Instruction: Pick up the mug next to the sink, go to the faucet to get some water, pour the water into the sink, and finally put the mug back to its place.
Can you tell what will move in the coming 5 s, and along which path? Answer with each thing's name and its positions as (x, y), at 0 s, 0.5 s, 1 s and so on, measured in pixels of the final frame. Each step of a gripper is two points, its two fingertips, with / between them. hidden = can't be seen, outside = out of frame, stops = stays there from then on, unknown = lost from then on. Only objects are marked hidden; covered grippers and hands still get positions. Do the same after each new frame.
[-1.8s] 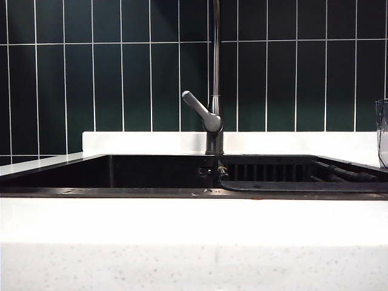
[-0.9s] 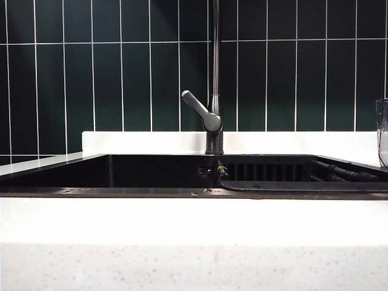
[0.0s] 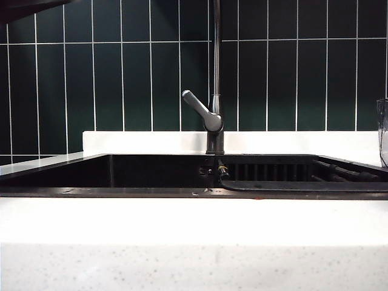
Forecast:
clear faceted mug: (383, 133) (383, 133) (383, 133) (383, 133) (383, 133) (383, 133) (383, 133) hidden (386, 126) (348, 72) (300, 32)
robot's left gripper: outside (123, 4)/outside (122, 0)/outside (122, 1)/outside (122, 1)/outside (122, 1)/outside (113, 26)/outside (135, 51)/(154, 26) (153, 69)/(167, 50) (143, 81)/(154, 66) (154, 97)/(160, 82)
robot's right gripper: outside outside outside outside outside outside outside outside outside (370, 88)/(371, 88) (298, 53)/(299, 53)

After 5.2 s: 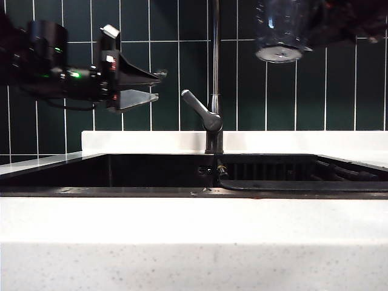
clear faceted mug: (283, 25) (245, 38) (210, 28) (208, 30) (207, 27) (207, 25) (207, 24) (206, 29) stops
robot's left gripper: (158, 97)/(163, 83) (167, 97)/(172, 84) (181, 100)/(184, 89) (192, 103)/(197, 93) (194, 98)/(197, 89) (195, 95)/(196, 87) (196, 92)/(194, 86) (196, 91)/(197, 85) (195, 93)/(197, 87) (194, 94)/(198, 88) (185, 100)/(196, 95)
robot's right gripper: (288, 49)/(289, 50) (247, 71)/(247, 72) (213, 56)/(214, 57) (211, 58)/(212, 58) (211, 53)/(212, 54) (211, 51)/(212, 51) (212, 49)/(212, 50) (212, 51)/(212, 52) (211, 55)/(211, 56) stops

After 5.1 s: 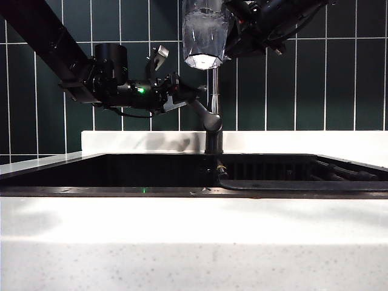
clear faceted mug: (206, 32) (206, 34) (208, 36) (213, 40) (217, 48) (233, 47) (263, 81) (275, 86) (279, 99) (302, 110) (322, 108)
robot's left gripper: (185, 101)/(197, 95) (182, 98)/(192, 93) (172, 79)/(169, 72) (151, 73)/(150, 70) (141, 30)/(140, 29) outside (147, 4)/(146, 2) (149, 24)/(149, 23) (151, 31)/(151, 29) (151, 31)/(151, 29) (156, 31)/(155, 29)
robot's right gripper: (211, 55)/(211, 55) (211, 56)/(212, 57) (212, 59)/(213, 59) (218, 64)/(219, 64) (220, 71)/(221, 71) (238, 71)/(239, 71) (269, 98)/(270, 98) (280, 100)/(281, 100) (281, 103)/(282, 102) (301, 104)/(302, 104) (313, 100)/(313, 99)

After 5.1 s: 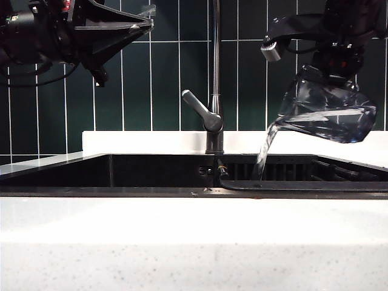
clear faceted mug: (327, 108) (326, 93) (325, 81) (326, 80) (293, 67) (322, 47) (382, 53) (376, 103) (376, 118) (375, 122) (375, 128)
robot's left gripper: (156, 31)/(155, 29) (156, 31)/(155, 29) (156, 31)/(155, 29) (156, 31)/(155, 29) (155, 29)/(155, 28) outside (133, 10)/(133, 9) (137, 6)/(137, 4) stops
robot's right gripper: (316, 98)/(316, 97) (297, 76)/(297, 75) (302, 63)/(301, 62) (302, 62)/(302, 61) (293, 72)/(294, 72) (361, 36)/(362, 36) outside outside outside outside outside

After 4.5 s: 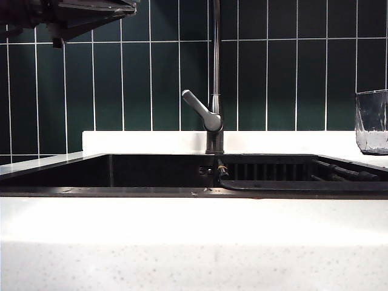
clear faceted mug: (375, 122) (375, 129) (375, 131) (375, 132) (376, 133) (375, 133) stops
robot's left gripper: (136, 7)/(137, 6) (136, 8)/(137, 6) (136, 9)/(137, 7) (136, 9)/(137, 7) (137, 10)/(137, 9) (137, 10)/(137, 9) (137, 11)/(137, 10) (137, 17)/(137, 16) (137, 19)/(137, 18) (137, 21)/(137, 20) outside

